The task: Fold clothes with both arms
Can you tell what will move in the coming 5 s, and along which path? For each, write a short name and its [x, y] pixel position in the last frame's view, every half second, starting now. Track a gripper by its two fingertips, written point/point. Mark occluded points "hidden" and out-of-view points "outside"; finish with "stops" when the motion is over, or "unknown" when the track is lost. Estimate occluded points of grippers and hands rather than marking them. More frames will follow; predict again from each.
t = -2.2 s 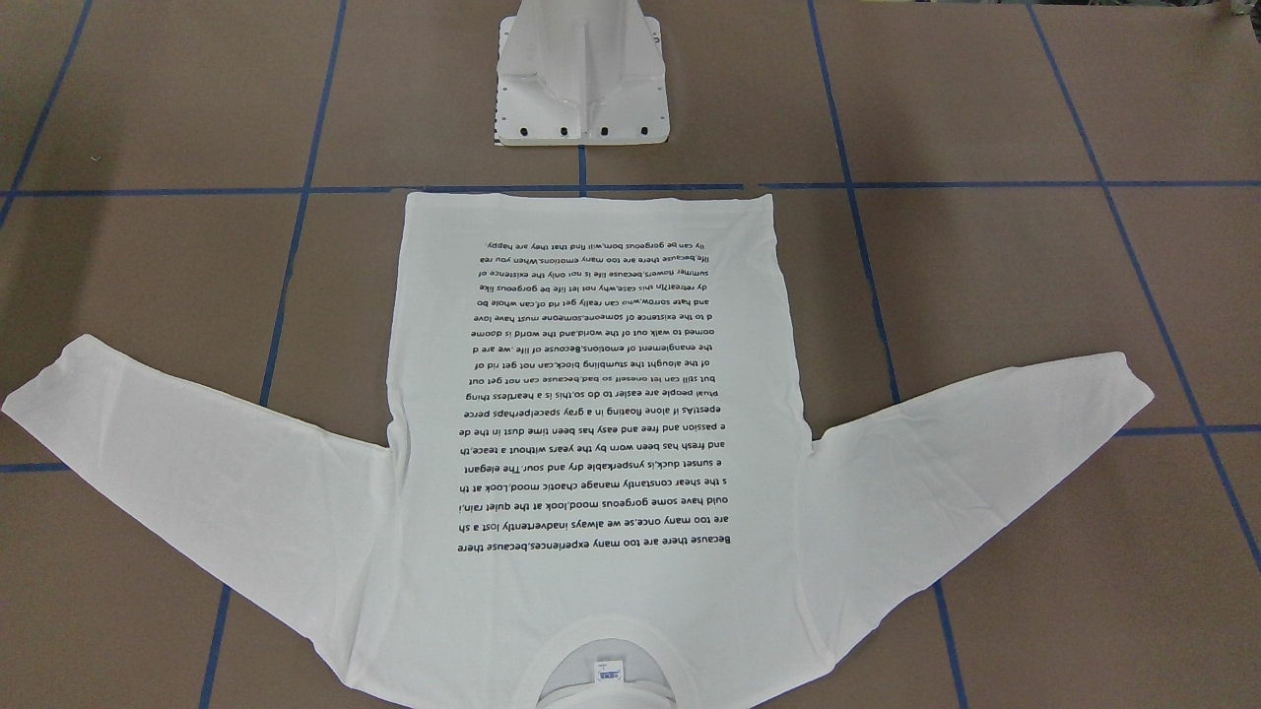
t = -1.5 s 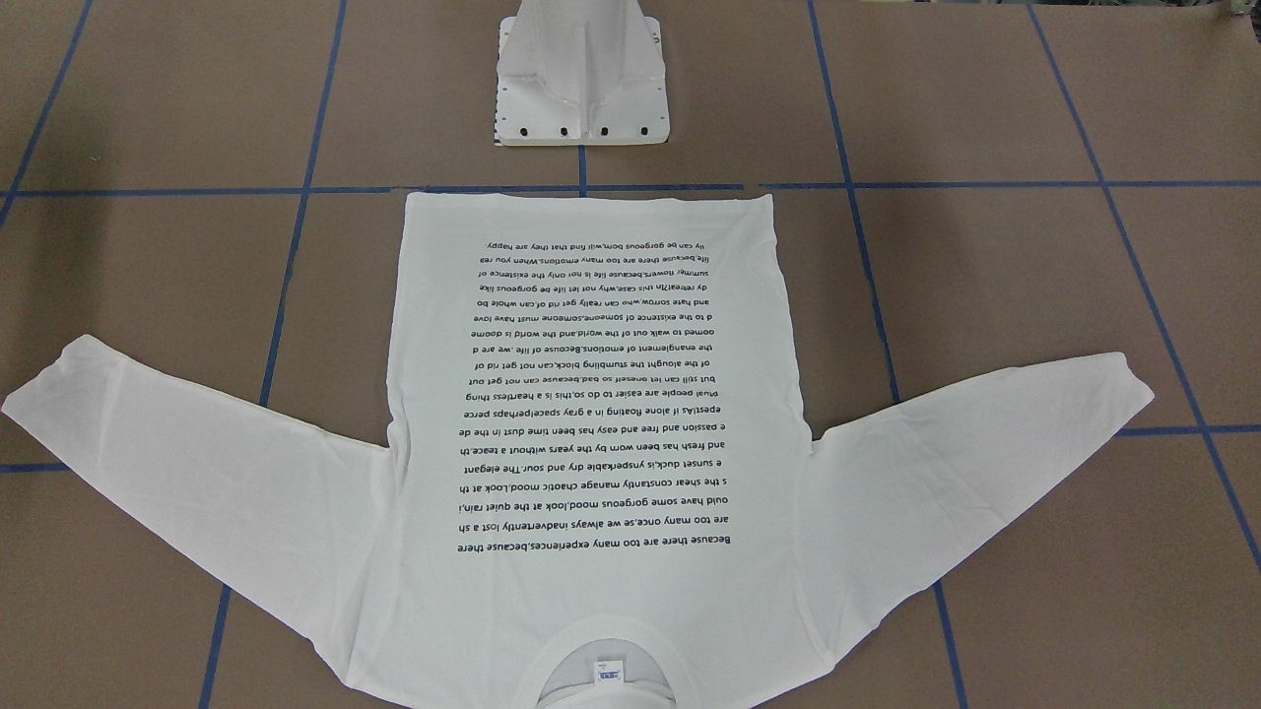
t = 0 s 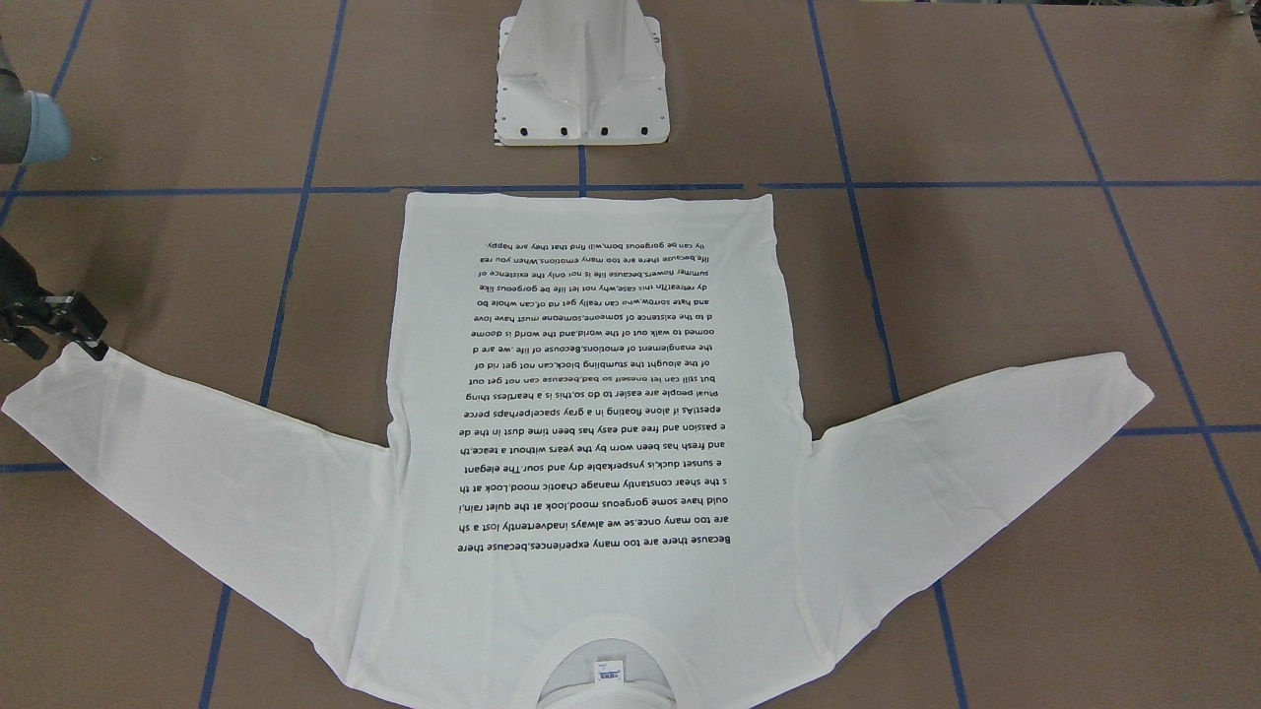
white long-sleeve printed shirt: [593, 467] [593, 467] [593, 467] [593, 467] [595, 467] [604, 469] [613, 471] [623, 473] [635, 472] [646, 471] [652, 471]
robot's right gripper: [103, 356]/[46, 355] [96, 354]/[46, 352] [86, 354]/[58, 353] [82, 355]/[63, 354] [79, 355]/[79, 355] [78, 347]/[77, 347] [152, 360]/[151, 360] [312, 383]/[311, 383] [531, 409]/[530, 410] [694, 420]/[693, 420] [712, 407]/[710, 407]

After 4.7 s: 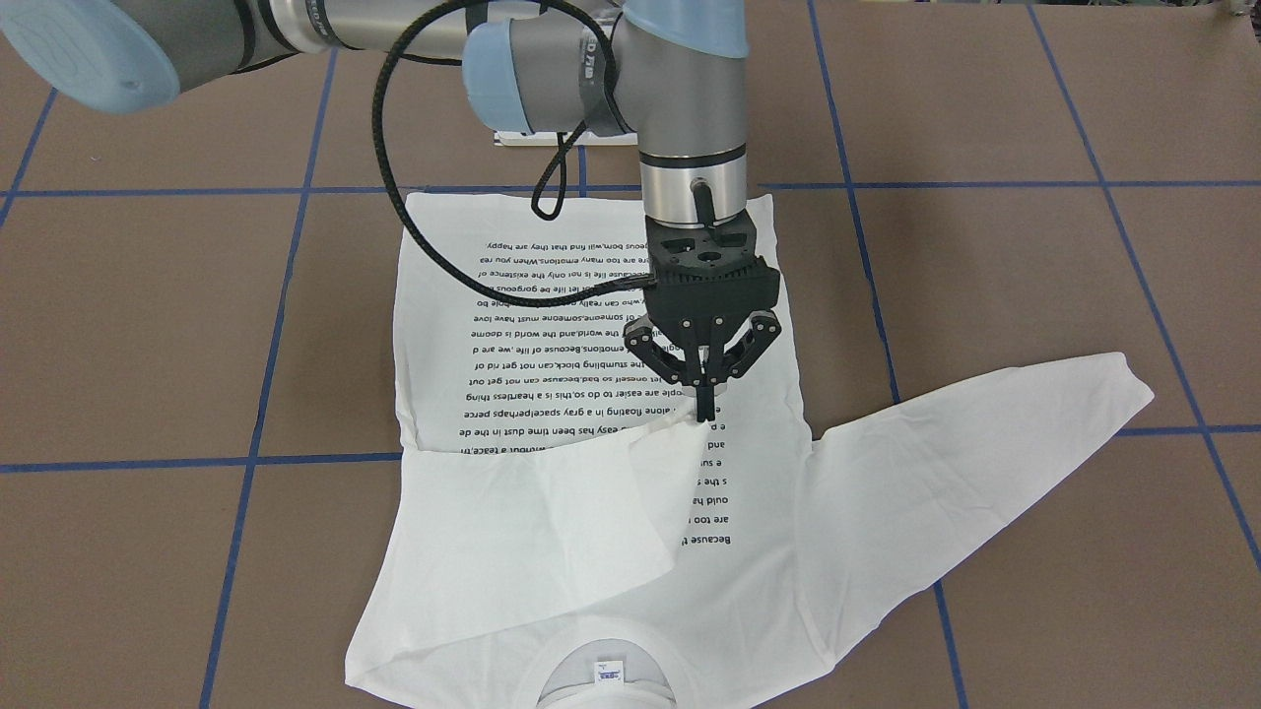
robot's left gripper: outside outside outside outside/[1232, 287] outside/[1194, 307] [1193, 340]/[1129, 334] [1172, 353]/[1109, 349] [1146, 362]/[1086, 357] [1127, 361]/[1073, 356] [1106, 364]/[1082, 361] [1077, 359]/[1075, 359]
robot's right gripper: [713, 413]/[712, 413] [736, 402]/[695, 405] [732, 407]/[650, 413] [584, 430]/[495, 439] [317, 410]/[217, 435] [202, 389]/[97, 417] stops

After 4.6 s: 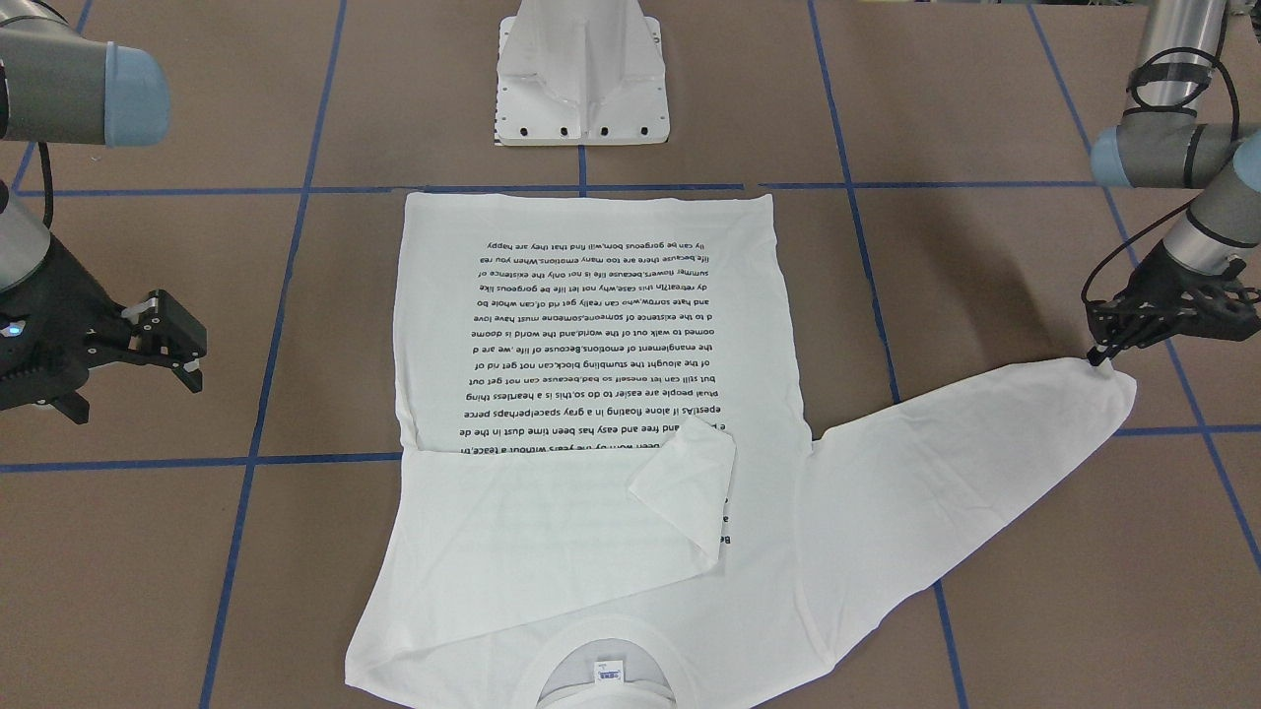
white long-sleeve printed shirt: [652, 471] [647, 472] [641, 473] [627, 471] [611, 468] [600, 467] stops
robot's left gripper: [1100, 364]/[1085, 362] [1070, 357]/[1068, 356] [992, 365]/[990, 365] [821, 374]/[819, 374] [647, 391]/[644, 392] [527, 356]/[524, 356] [497, 348]/[478, 345] [568, 338]/[496, 325] [695, 317]/[624, 299] [758, 318]/[688, 294] [768, 319]/[698, 295]
robot's right gripper: [196, 386]/[91, 415] [197, 383]/[91, 412] [196, 379]/[90, 408] [195, 377]/[90, 406] [195, 377]/[90, 406] [195, 377]/[90, 406] [195, 378]/[90, 406] [263, 372]/[166, 396] [394, 353]/[306, 364] [500, 381]/[420, 383] [535, 412]/[460, 408]

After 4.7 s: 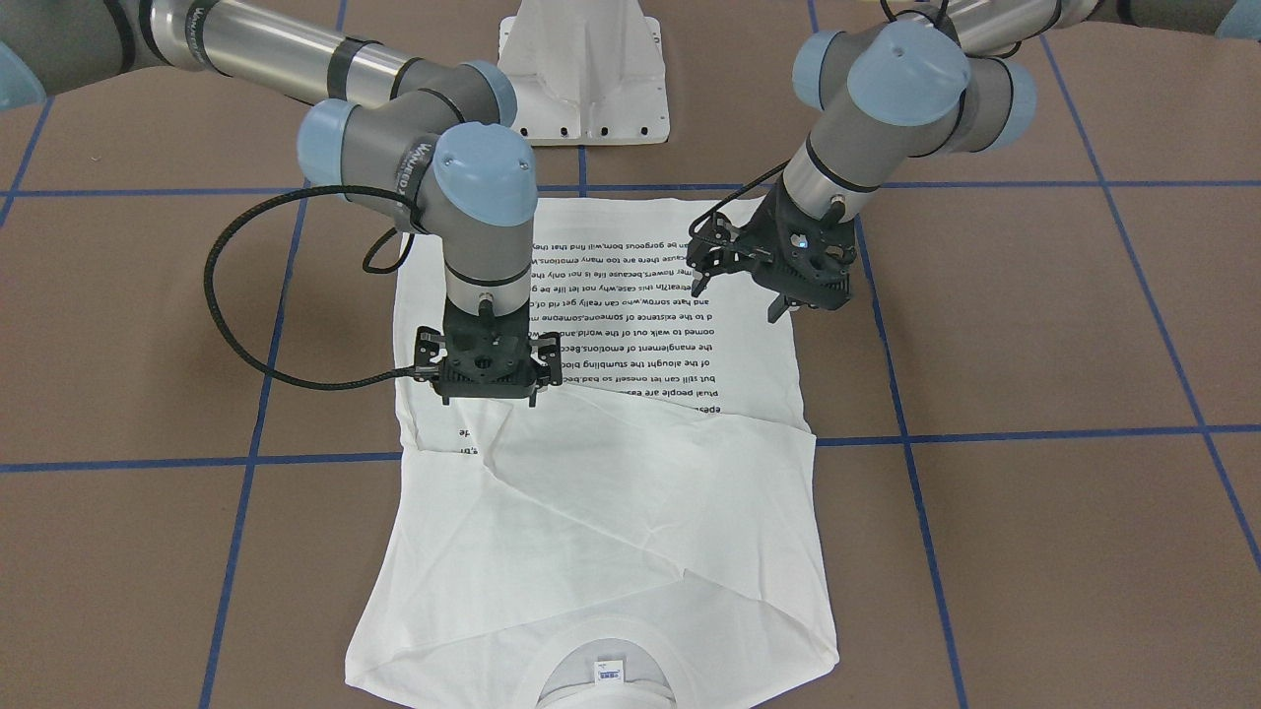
robot's left gripper: [765, 319]/[695, 294] [768, 319]/[698, 295] [768, 319]/[698, 295] [768, 319]/[698, 294] [771, 316]/[701, 293] [804, 283]/[737, 265] [807, 225]/[746, 215] [780, 204]/[726, 201] [774, 211]/[743, 212] [770, 205]/[746, 206] [766, 203]/[747, 202]
robot's right gripper: [526, 400]/[449, 399] [532, 418]/[458, 413] [504, 422]/[432, 418] [419, 422]/[344, 426] [371, 401]/[289, 413] [386, 297]/[305, 301] [420, 216]/[350, 217] [428, 194]/[361, 195] stops

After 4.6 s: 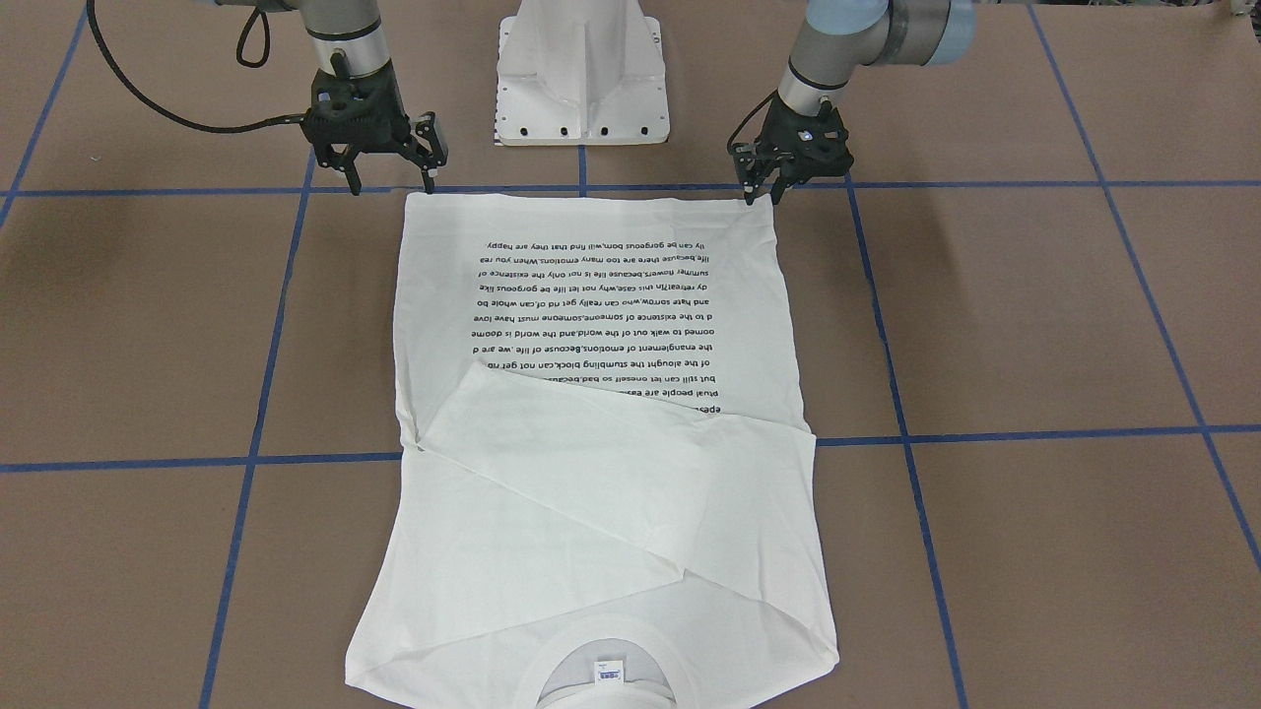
white long-sleeve printed shirt: [597, 467] [597, 467] [597, 467] [597, 467] [597, 467] [597, 467] [597, 465] [593, 414] [590, 363] [587, 334] [588, 354]
robot's left gripper: [769, 203]/[746, 203] [763, 203]/[749, 203] [755, 202]/[754, 202] [753, 200]/[751, 200] [750, 197]/[749, 197] [749, 197]/[748, 196] [748, 195]/[747, 195] [747, 189]/[745, 189] [747, 108]/[746, 108] [755, 62]/[753, 62] [810, 149]/[809, 149]
robot's right gripper: [429, 193]/[362, 194] [429, 193]/[362, 194] [433, 193]/[367, 195] [437, 202]/[380, 204] [435, 205]/[402, 206] [434, 205]/[403, 206] [427, 207]/[410, 207] [418, 205]/[416, 205] [394, 125]/[393, 125] [368, 77]/[366, 77] [344, 136]/[342, 136]

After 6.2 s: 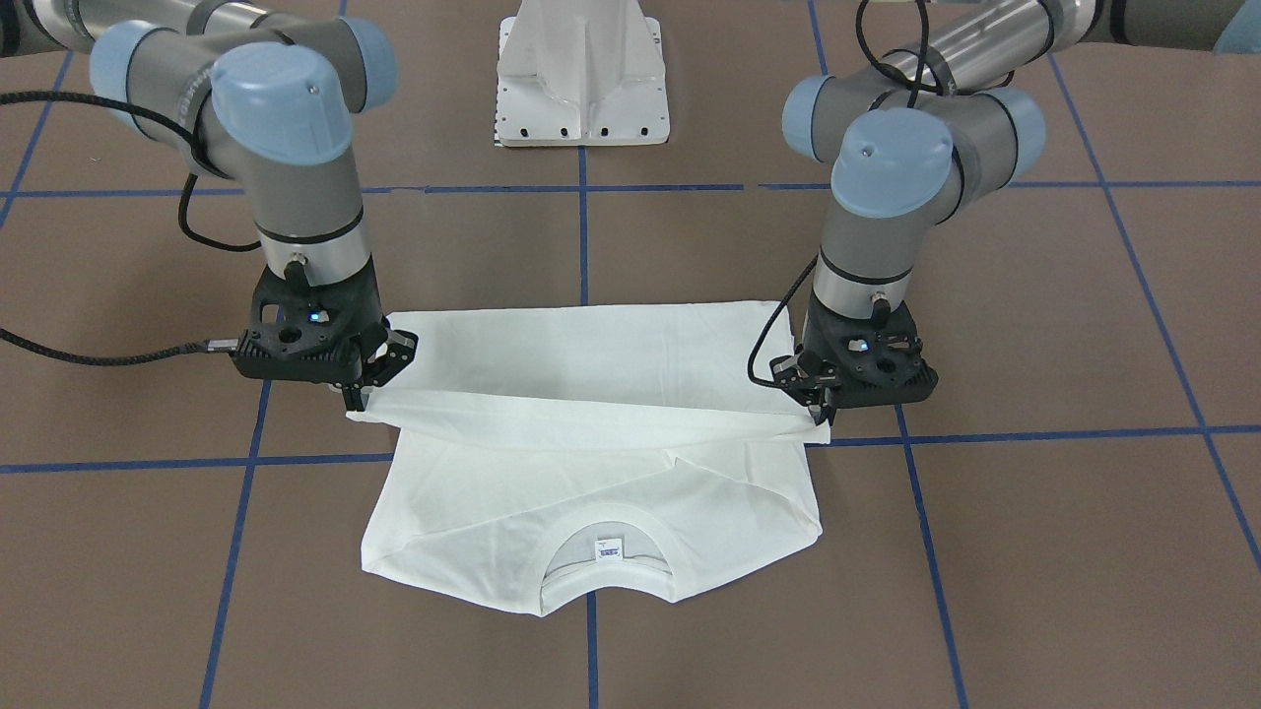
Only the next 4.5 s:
white long-sleeve printed shirt: [595, 449] [595, 452] [595, 454] [595, 455] [595, 455] [595, 455] [595, 455] [595, 455] [622, 452] [666, 447]
robot's left gripper: [822, 419]/[820, 419] [817, 478]/[815, 478] [825, 502]/[822, 502] [863, 468]/[807, 470] [863, 380]/[794, 376] [817, 349]/[758, 348] [795, 345]/[758, 344] [778, 340]/[761, 340] [800, 341]/[799, 341] [963, 418]/[962, 418]
robot's right gripper: [360, 404]/[358, 403] [372, 482]/[369, 482] [369, 509]/[365, 509] [400, 504]/[336, 504] [417, 486]/[328, 490] [416, 484]/[328, 487] [416, 484]/[329, 487] [417, 483]/[329, 486] [418, 482]/[331, 485] [426, 478]/[339, 482]

